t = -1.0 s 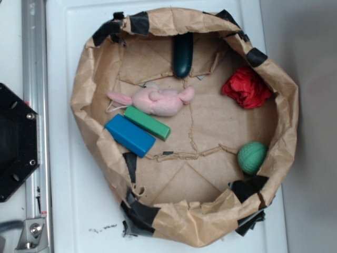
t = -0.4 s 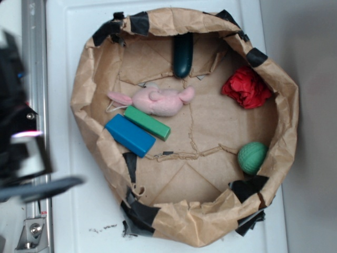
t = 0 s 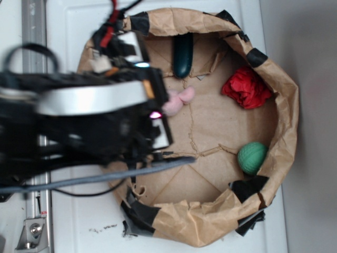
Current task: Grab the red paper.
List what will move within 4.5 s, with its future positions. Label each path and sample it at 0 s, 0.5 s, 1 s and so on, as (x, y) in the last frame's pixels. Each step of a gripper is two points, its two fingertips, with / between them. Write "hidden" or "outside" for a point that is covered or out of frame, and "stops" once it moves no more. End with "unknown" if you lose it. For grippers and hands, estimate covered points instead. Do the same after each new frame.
crumpled red paper: (247, 87) (247, 87) (247, 87) (250, 86) (236, 81) hidden hidden (226, 82) (231, 81) (237, 79)
black robot gripper: (135, 49)/(162, 133) (194, 60)/(207, 128) (240, 55)/(242, 120) (245, 69)/(246, 106) (234, 67)/(234, 96) (221, 69)/(221, 102) (208, 71)/(208, 108) (219, 57)/(218, 114) (227, 60)/(226, 107) (234, 64)/(233, 99)

